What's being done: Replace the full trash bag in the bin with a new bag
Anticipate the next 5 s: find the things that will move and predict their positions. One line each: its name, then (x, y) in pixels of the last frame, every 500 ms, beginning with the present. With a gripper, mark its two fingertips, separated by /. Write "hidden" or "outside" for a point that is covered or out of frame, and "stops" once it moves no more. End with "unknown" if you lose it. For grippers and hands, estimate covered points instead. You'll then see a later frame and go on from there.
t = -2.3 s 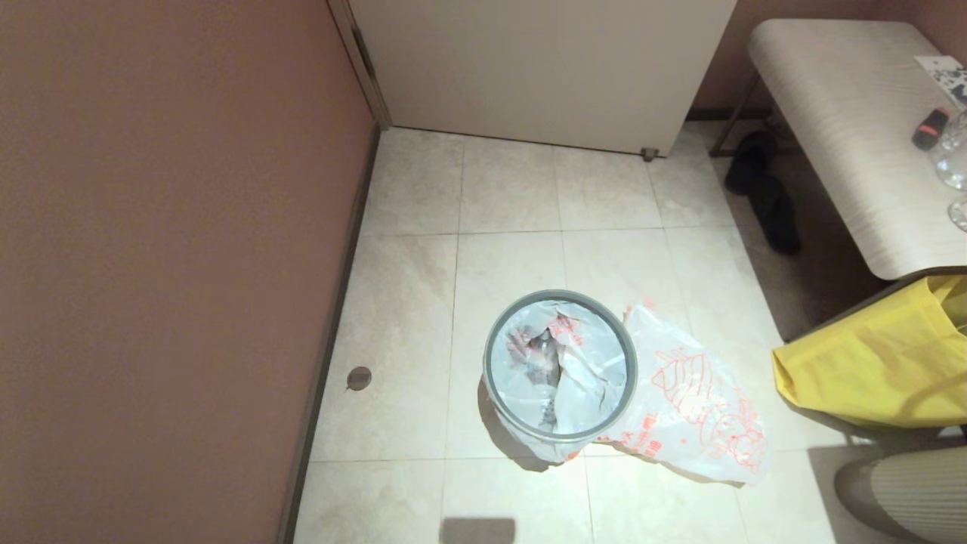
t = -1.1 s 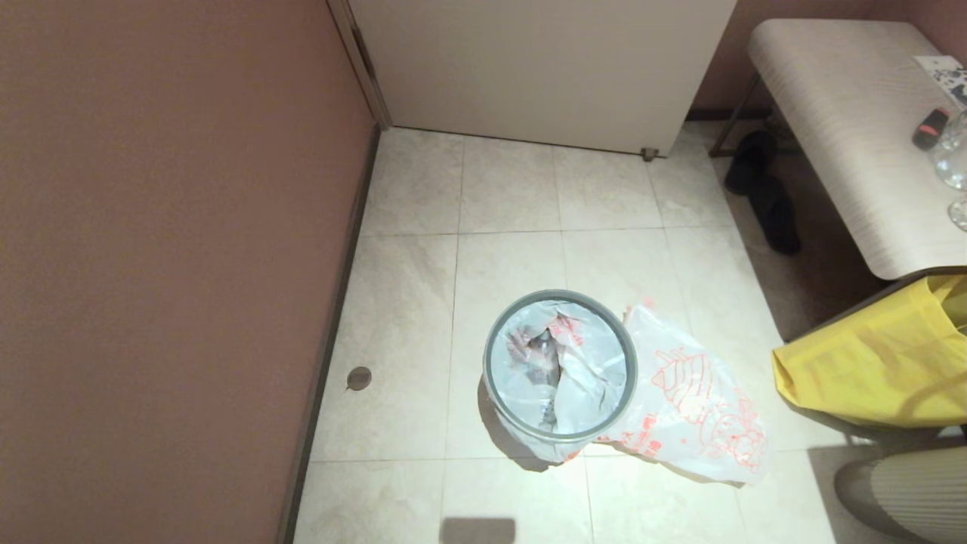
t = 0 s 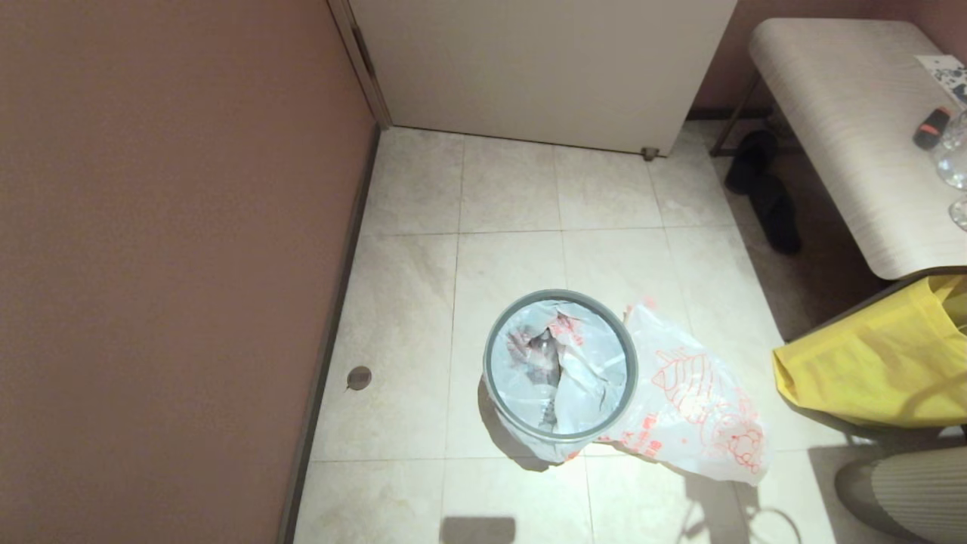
gray bin rim ring: (561, 364) (561, 364) (561, 364) (561, 364) (561, 364) (559, 365) (556, 369) (549, 380) (536, 387) (546, 387) (562, 388)
round trash bin: (558, 373) (558, 373) (558, 373) (558, 373) (558, 373) (556, 373) (553, 376) (547, 387) (536, 394) (545, 393) (560, 395)
full white trash bag: (558, 375) (558, 375) (558, 375) (558, 375) (558, 375) (556, 375) (553, 377) (547, 387) (536, 394) (545, 393) (561, 395)
robot's right gripper: outside (915, 313)/(917, 313) (748, 354)/(750, 354) (647, 391)/(661, 388) (611, 390)/(655, 382) (609, 370)/(651, 363) (625, 363)/(630, 363) (630, 363)/(634, 362) (610, 364)/(614, 363) (619, 362)/(625, 360) (602, 372)/(642, 365)

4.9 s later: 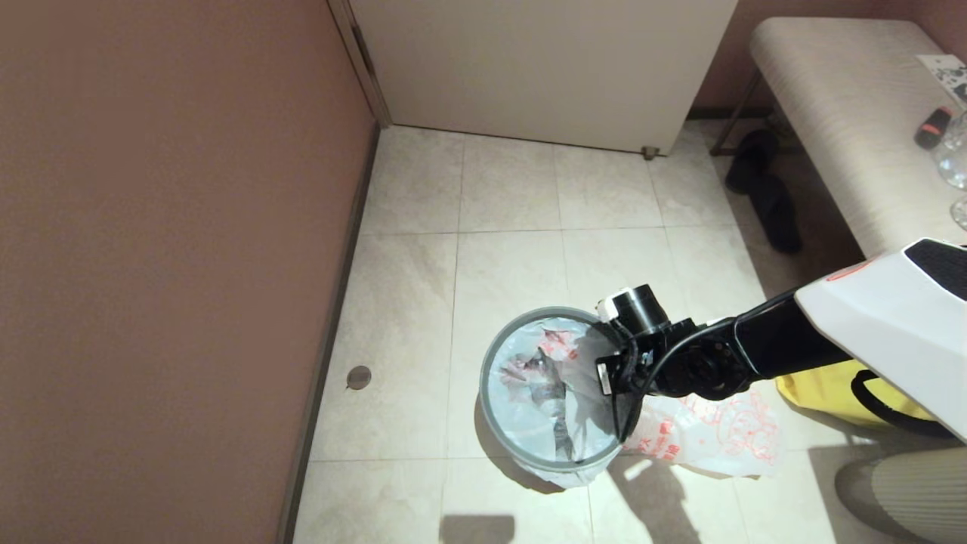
gray bin rim ring: (561, 388) (565, 386) (569, 384) (565, 381) (551, 373) (565, 382) (606, 393) (713, 414) (823, 454) (863, 499) (848, 535)
full white trash bag: (559, 394) (568, 395) (577, 396) stops
robot's right gripper: (604, 372)/(638, 366) (599, 364)/(650, 356) (606, 359)/(662, 352) (632, 354)/(641, 353) (632, 358)/(633, 357) (643, 354)/(644, 354) (690, 362)/(692, 362) (808, 383)/(810, 383) outside outside outside

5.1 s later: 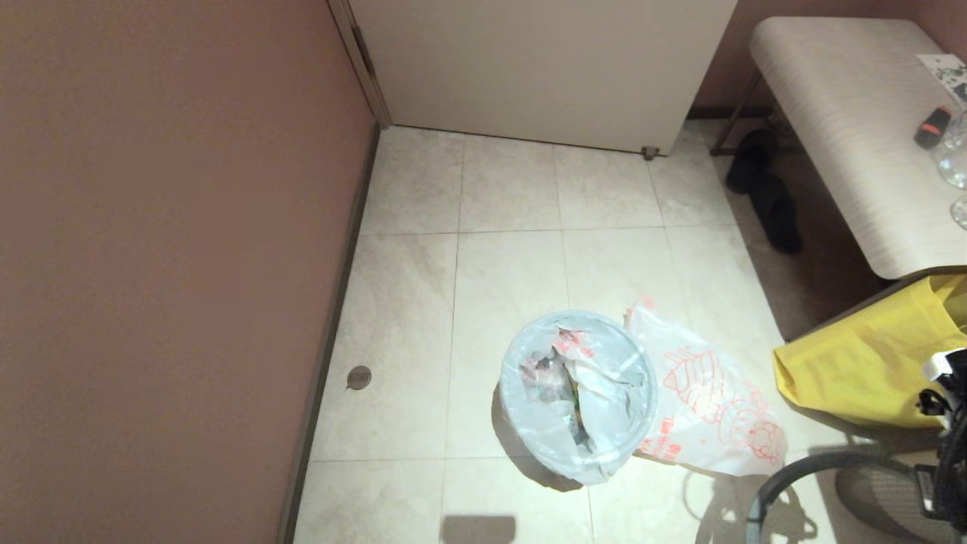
gray bin rim ring: (846, 539) (803, 541) (744, 493) (686, 408) (673, 396) (673, 405) (672, 413) stops
empty white plastic bag with red print: (701, 400) (701, 400) (686, 377) (615, 313) (591, 295) (580, 289) (570, 283) stops
robot's right gripper: (964, 522)/(965, 522) outside (818, 479)/(820, 479) (741, 387)/(742, 388) (749, 408)/(750, 408) (744, 424)/(767, 428) (737, 416)/(789, 424) (727, 408)/(729, 408) (720, 415)/(722, 415) (698, 395)/(699, 395) (682, 408)/(684, 408)

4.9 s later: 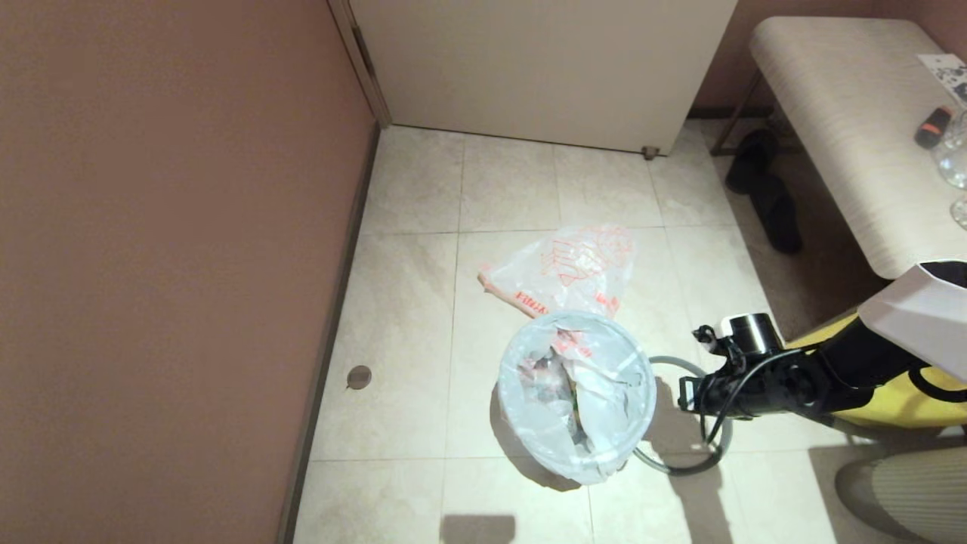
round trash bin: (574, 397) (574, 397) (549, 380) (521, 363) (514, 358) (514, 358) (514, 358) (514, 358) (514, 358) (512, 357) (499, 349)
full white trash bag: (577, 396) (577, 396) (551, 379) (522, 361) (514, 357) (514, 357) (514, 357) (514, 357) (514, 357) (512, 356) (499, 348)
robot's right gripper: (682, 402)/(683, 403) (679, 438)/(680, 438) (631, 404)/(632, 404) (582, 349)/(583, 349) (595, 375)/(596, 375) (588, 405)/(596, 406) (574, 399)/(603, 409) (577, 413)/(614, 418) (564, 415)/(604, 419) (557, 416)/(598, 416) (547, 397)/(586, 392)

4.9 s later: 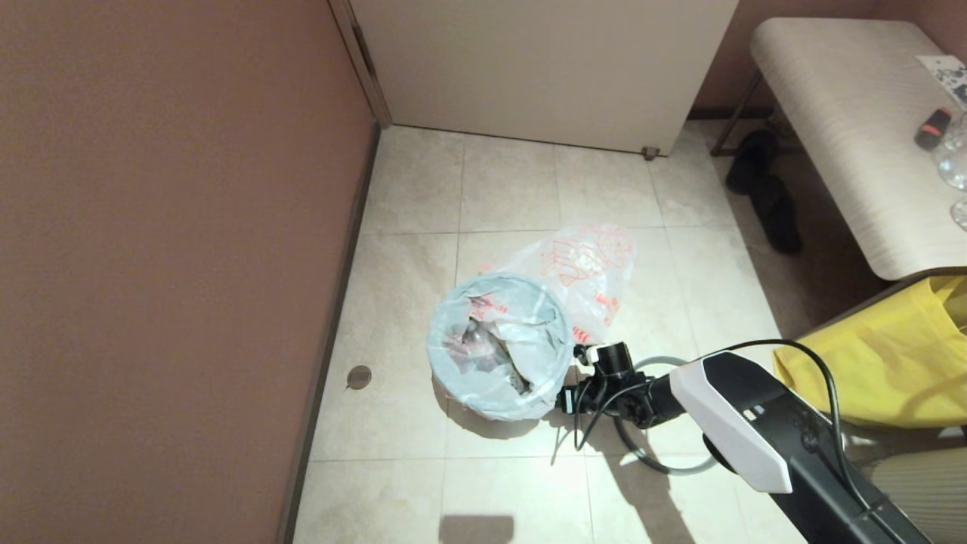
robot's right gripper: (545, 398)/(584, 395) (552, 400)/(592, 392) (563, 387)/(604, 383) (557, 394)/(597, 389) (543, 401)/(582, 394) (543, 409)/(582, 397) (556, 400)/(596, 385) (565, 391)/(607, 379) (557, 392)/(598, 385) (555, 384)/(595, 379) (552, 384)/(592, 378)

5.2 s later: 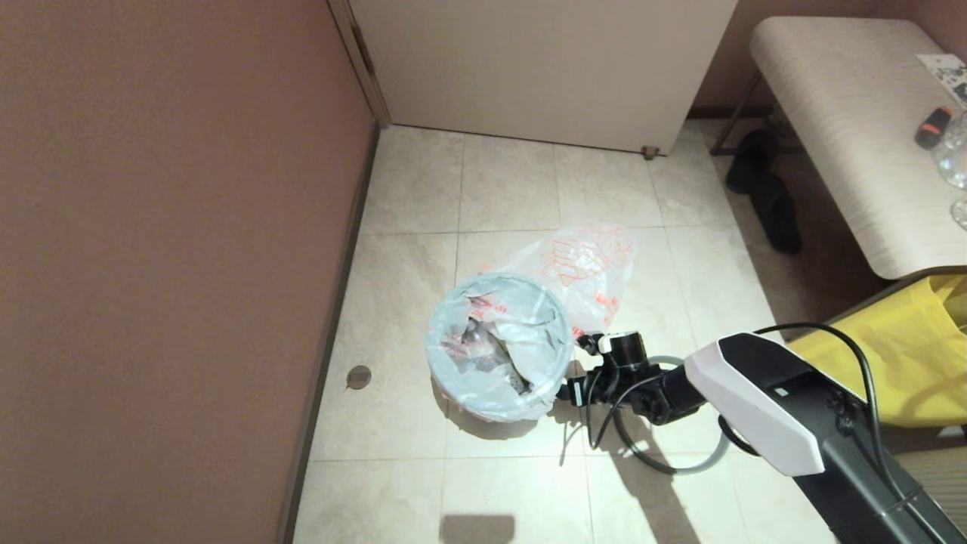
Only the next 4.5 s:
round trash bin: (499, 349) (499, 349) (497, 347) (498, 345) (507, 347) (519, 352) (521, 356) (523, 359) (528, 368) (554, 390)
full white trash bag: (499, 348) (499, 348) (497, 345) (499, 343) (509, 345) (521, 349) (523, 353) (528, 356) (534, 365) (557, 387)
robot's right gripper: (550, 388)/(589, 380) (547, 394)/(587, 383) (545, 389)/(586, 376) (570, 377)/(612, 364) (584, 370)/(605, 363) (610, 357)/(611, 357) (614, 348)/(615, 347) (634, 339)/(635, 338) (628, 331)/(630, 331) (613, 366)/(614, 365)

